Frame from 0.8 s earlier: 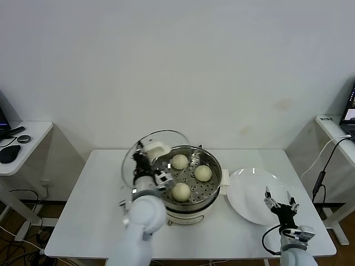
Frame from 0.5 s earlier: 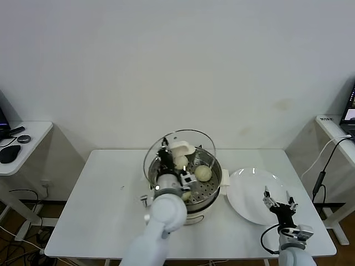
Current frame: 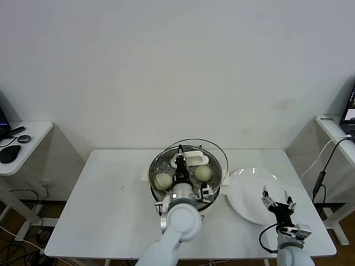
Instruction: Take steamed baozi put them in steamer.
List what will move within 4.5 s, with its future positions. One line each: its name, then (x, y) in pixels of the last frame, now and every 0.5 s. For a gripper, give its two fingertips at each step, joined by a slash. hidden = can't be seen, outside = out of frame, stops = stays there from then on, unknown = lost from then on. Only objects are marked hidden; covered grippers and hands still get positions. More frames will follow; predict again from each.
glass lid with white handle: (190, 169) (187, 172) (186, 173) stops
robot's left gripper: (181, 145)/(182, 147) (182, 149)/(182, 151) (180, 151)/(180, 153) (179, 152)/(179, 154) (179, 154)/(179, 156) (185, 155)/(187, 165) (163, 153)/(173, 169) (100, 168)/(126, 177) (94, 202)/(120, 204) (97, 211)/(122, 212)
robot's right gripper: (288, 191)/(268, 185) (288, 190)/(268, 185) (287, 190)/(267, 185) (287, 191)/(267, 185) (286, 191)/(267, 185) (286, 190)/(266, 185) (280, 192)/(260, 188) (271, 197)/(250, 195) (273, 208)/(251, 206) (272, 212)/(250, 210)

